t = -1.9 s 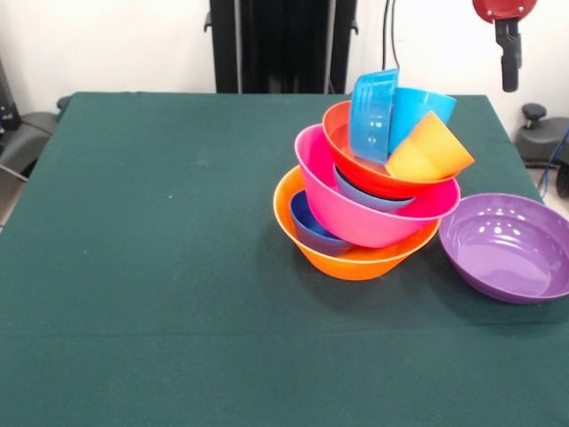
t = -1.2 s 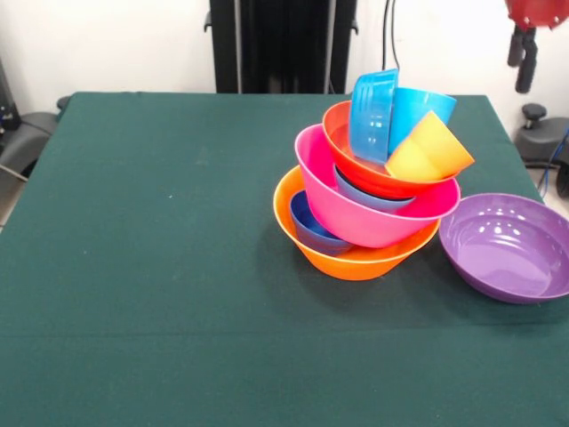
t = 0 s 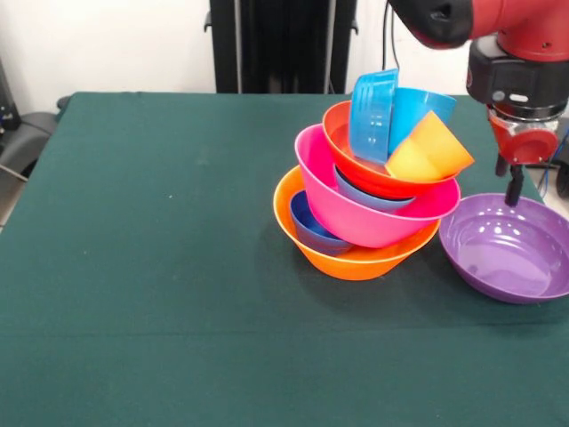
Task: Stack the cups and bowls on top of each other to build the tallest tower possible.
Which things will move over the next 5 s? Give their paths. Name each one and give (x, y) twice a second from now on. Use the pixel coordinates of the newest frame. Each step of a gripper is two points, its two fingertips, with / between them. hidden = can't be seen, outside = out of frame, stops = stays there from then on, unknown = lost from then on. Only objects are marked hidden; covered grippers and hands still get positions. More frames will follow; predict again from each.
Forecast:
purple bowl: (510, 248) (510, 248) (510, 248) (509, 249) (508, 252) (509, 258) (509, 261) (509, 261) (509, 261) (515, 260) (526, 264)
gripper: (501, 173)/(508, 195) (513, 180)/(521, 201) (498, 190)/(505, 211) (488, 205)/(495, 225) (489, 209)/(496, 229) (500, 229)/(507, 248) (500, 229)/(508, 248) (504, 227)/(513, 246) (506, 227)/(514, 246) (510, 225)/(519, 243) (521, 230)/(523, 234)

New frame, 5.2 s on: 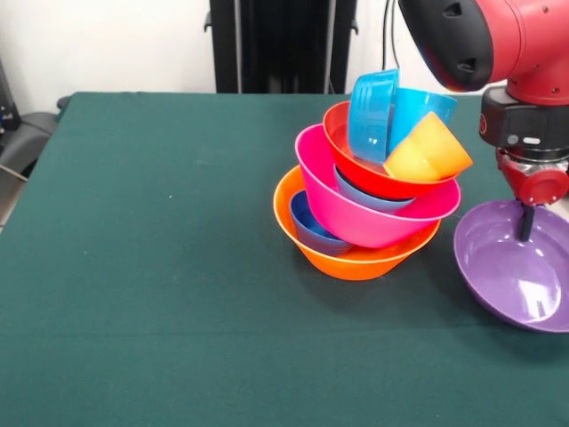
purple bowl: (531, 266) (540, 267) (544, 249) (555, 229) (567, 205) (567, 171) (557, 149) (496, 144) (477, 112) (483, 93) (468, 93)
gripper: (520, 230)/(522, 233) (526, 225)/(526, 225) (529, 202)/(529, 202) (538, 184)/(538, 184) outside outside outside (495, 101)/(495, 101) (472, 66)/(472, 66) (473, 48)/(473, 48) (450, 53)/(450, 53)

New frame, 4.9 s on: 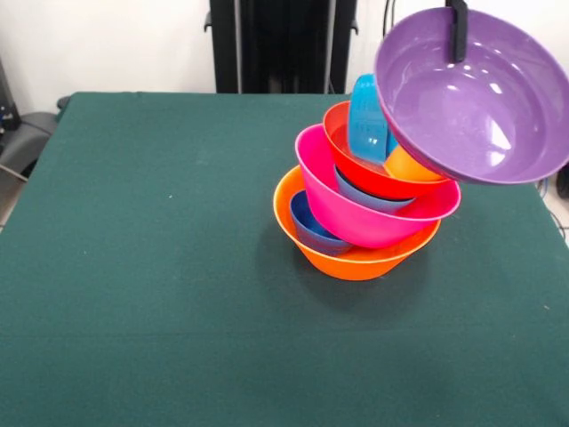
purple bowl: (476, 95) (437, 85) (445, 70) (464, 56) (445, 49) (409, 44) (408, 48) (420, 44) (436, 49) (446, 59) (436, 63)
gripper: (462, 53)/(462, 53) (426, 46)/(426, 46) (427, 30)/(427, 30) (440, 18)/(440, 18) (423, 11)/(423, 11) (383, 6)/(383, 6) (381, 11)/(381, 11) (388, 4)/(388, 4) (403, 16)/(403, 16) (417, 30)/(417, 30) (407, 33)/(407, 33)

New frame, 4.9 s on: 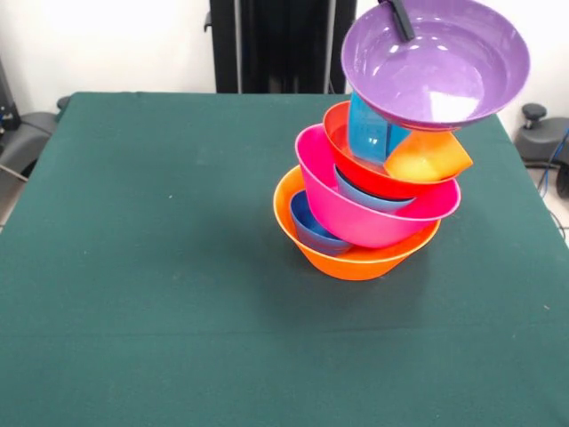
purple bowl: (436, 63) (437, 61) (438, 60) (434, 60) (432, 61) (431, 60) (421, 60) (410, 61) (404, 66) (399, 70) (400, 72)
gripper: (408, 33)/(408, 33) (403, 34)/(403, 34) (401, 35)/(401, 35) (398, 35)/(398, 35) (396, 36)/(396, 36) (396, 36)/(396, 36) (380, 37)/(380, 37) (367, 40)/(367, 40) (362, 44)/(362, 44) (357, 48)/(357, 48) (358, 51)/(358, 51)

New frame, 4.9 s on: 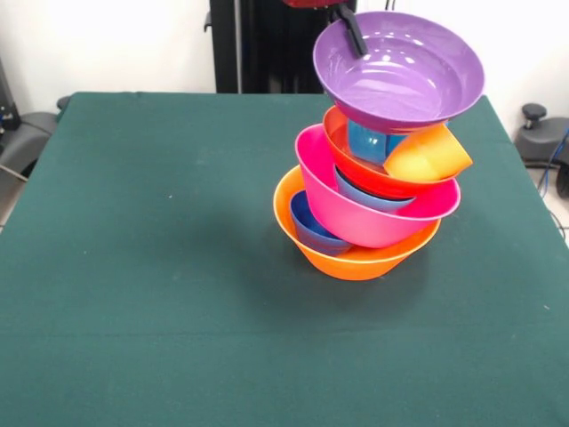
purple bowl: (399, 72) (405, 73) (411, 72) (416, 71) (418, 71) (417, 72) (416, 73) (415, 73) (414, 74) (395, 99) (373, 105)
gripper: (358, 50)/(358, 50) (364, 52)/(364, 52) (366, 55)/(366, 55) (370, 58)/(370, 58) (369, 60)/(369, 60) (368, 62)/(368, 62) (368, 62)/(368, 62) (367, 63)/(367, 63) (367, 63)/(367, 63) (356, 65)/(373, 64) (349, 68)/(371, 67)

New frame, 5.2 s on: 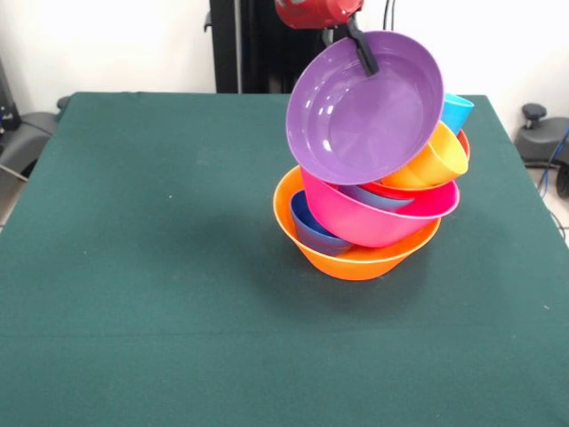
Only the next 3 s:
gripper: (348, 69)/(370, 68) (344, 69)/(366, 68) (336, 69)/(359, 68) (334, 68)/(357, 68) (336, 67)/(358, 66) (331, 62)/(352, 62) (309, 46)/(330, 49)

